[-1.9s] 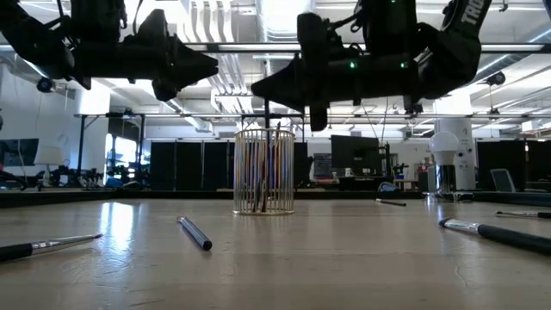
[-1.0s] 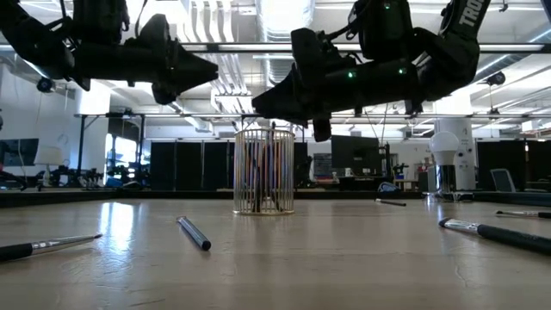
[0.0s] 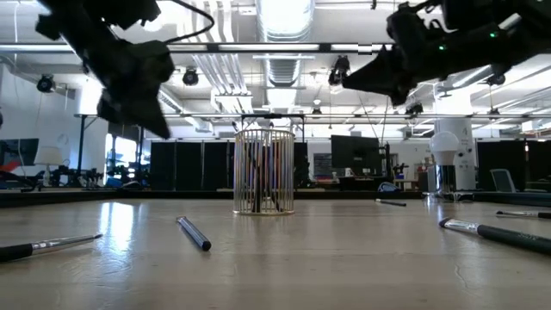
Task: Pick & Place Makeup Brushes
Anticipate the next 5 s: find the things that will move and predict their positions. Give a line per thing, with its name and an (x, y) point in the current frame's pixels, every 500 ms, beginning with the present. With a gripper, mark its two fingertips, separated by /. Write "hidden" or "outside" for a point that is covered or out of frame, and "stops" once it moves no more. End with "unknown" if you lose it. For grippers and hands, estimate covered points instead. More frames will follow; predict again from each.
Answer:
slim black makeup brush: hidden hidden hidden hidden hidden hidden hidden hidden (261, 76) (262, 118) (264, 156)
robot's left gripper: (167, 131)/(167, 131) (49, 155)/(50, 154) outside outside outside outside (135, 113)/(135, 113) (227, 51)/(227, 51) (256, 35)/(256, 35) (259, 96)/(259, 96) (257, 101)/(259, 98)
robot's right gripper: (342, 85)/(342, 85) (364, 81)/(364, 81) (368, 85)/(368, 85) (369, 88)/(369, 88) (369, 88)/(369, 88) (369, 88)/(369, 89) (369, 89)/(369, 89) (365, 73)/(365, 74) (316, 43)/(316, 50) (330, 43)/(329, 51) (333, 61)/(333, 64)

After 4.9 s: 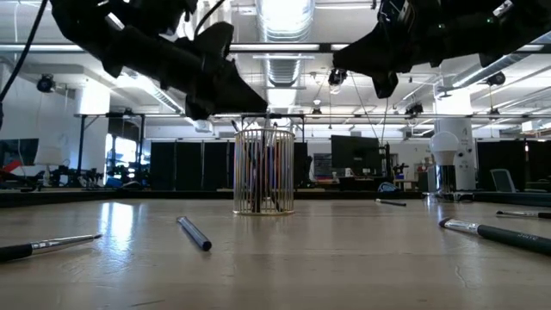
slim black makeup brush: (263, 152) (267, 167) stops
black brush with silver ferrule: (539, 214) (539, 214) (539, 214) (539, 214) (539, 215) (541, 215) (491, 162) (337, 76) (271, 87) (263, 129) (262, 144)
robot's left gripper: (260, 107)/(261, 106) (245, 71)/(245, 65) (225, 87)/(224, 87) (219, 99)/(219, 99) (213, 106)/(213, 106) (212, 106)/(212, 106) (212, 106)/(212, 106) (213, 105)/(213, 105) stops
robot's right gripper: (333, 59)/(333, 63) (343, 76)/(343, 78) (419, 127)/(419, 127) (512, 191)/(517, 192) (513, 218)/(518, 217) (524, 224)/(524, 224) (444, 153)/(444, 153) (320, 41)/(320, 42) (270, 49)/(271, 49) (261, 93)/(261, 93) (268, 76)/(272, 84)

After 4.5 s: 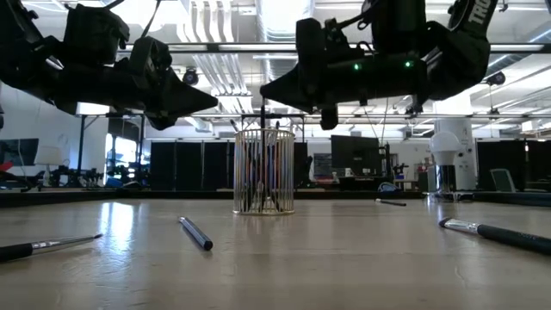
black brush with silver ferrule: (263, 129) (262, 144) (262, 160) (262, 169) stops
glossy dark makeup brush: (195, 233) (195, 233) (195, 233) (195, 233) (196, 233) (185, 232) (92, 227) (78, 202) (148, 132) (234, 53) (268, 81)
robot's left gripper: (214, 101)/(214, 101) (214, 101)/(214, 101) (216, 110)/(216, 110) (185, 119)/(185, 119) (165, 191)/(180, 186) (169, 213)/(189, 208) (158, 206)/(161, 206) (152, 188)/(152, 188) (190, 106)/(190, 106) (247, 30)/(247, 30) (274, 43)/(274, 43)
robot's right gripper: (261, 93)/(261, 93) (268, 76)/(272, 84) (326, 63)/(326, 63) (386, 79)/(386, 79) (406, 89)/(406, 89) (416, 81)/(416, 81) stops

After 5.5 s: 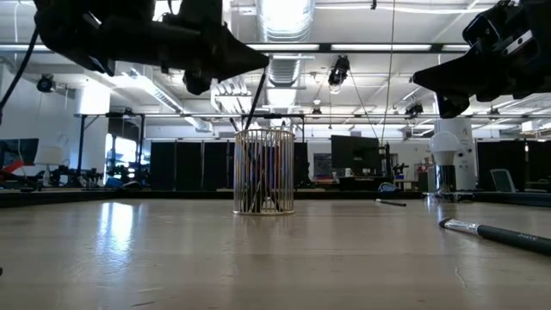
glossy dark makeup brush: (257, 98) (262, 132) (268, 166) stops
fine-tipped black and silver brush: (0, 271) (2, 260) (3, 249) (8, 240) (18, 233) (30, 228) (42, 222) (49, 221) (54, 220) (83, 200) (151, 181)
robot's left gripper: (262, 62)/(262, 62) (280, 81)/(280, 81) (272, 81)/(275, 76) (257, 78)/(259, 74) (207, 102)/(207, 102) (24, 130)/(24, 130) outside outside outside outside (98, 121)/(98, 121)
robot's right gripper: (414, 79)/(413, 79) (414, 79)/(414, 79) (414, 79)/(414, 79) (403, 86)/(403, 86) (388, 97)/(388, 97) (370, 106)/(370, 106) (369, 104)/(369, 104) (367, 98)/(366, 98) (365, 94)/(365, 94) (362, 75)/(362, 75) (319, 83)/(317, 90)

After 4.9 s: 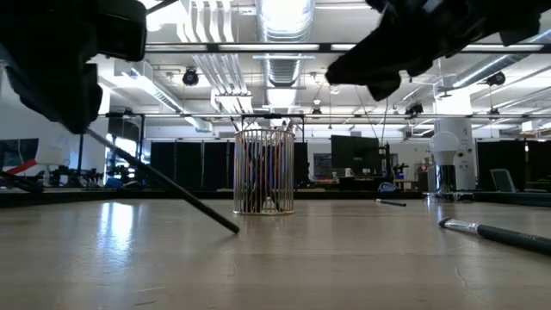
fine-tipped black and silver brush: (148, 171) (164, 218) (177, 223) (195, 222) (198, 215) (207, 181) hidden hidden hidden (238, 2) (248, 65)
robot's left gripper: (86, 121)/(86, 121) (121, 125)/(121, 125) (116, 133)/(116, 133) (94, 131)/(94, 131) (138, 122)/(138, 118) (172, 59)/(171, 44) outside outside outside outside (246, 41)/(246, 40)
robot's right gripper: (330, 74)/(328, 78) (255, 115)/(259, 131) (217, 207)/(225, 204) (234, 220)/(237, 217) (244, 232)/(245, 231) (257, 162)/(257, 162) (265, 26)/(266, 26) outside outside outside (313, 25)/(314, 26)

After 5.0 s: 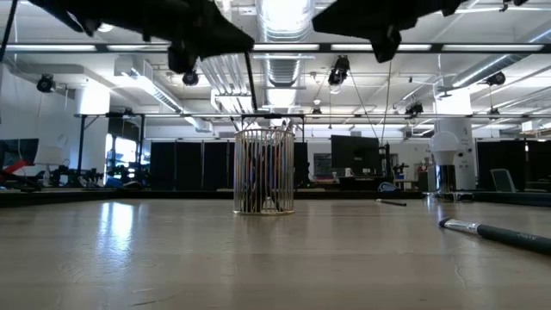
fine-tipped black and silver brush: (248, 65) (260, 115) (261, 148) (261, 167) stops
small black makeup brush: (391, 202) (391, 202) (391, 202) (391, 202) (391, 202) (392, 202) (393, 202) (393, 202) (401, 202) (366, 149) (301, 101)
robot's left gripper: (246, 41)/(246, 40) (265, 95)/(265, 94) (256, 113)/(261, 107) (253, 76)/(254, 73) (226, 111)/(226, 111) (218, 121)/(218, 121) (217, 125)/(217, 125) stops
robot's right gripper: (313, 25)/(314, 26) (340, 45)/(340, 45) (341, 53)/(341, 53) (365, 99)/(365, 99) (369, 148)/(369, 148) (375, 191)/(384, 192) (372, 203)/(376, 203) (372, 206)/(375, 206) (376, 203)/(376, 203) (346, 134)/(346, 134) (279, 51)/(279, 52)

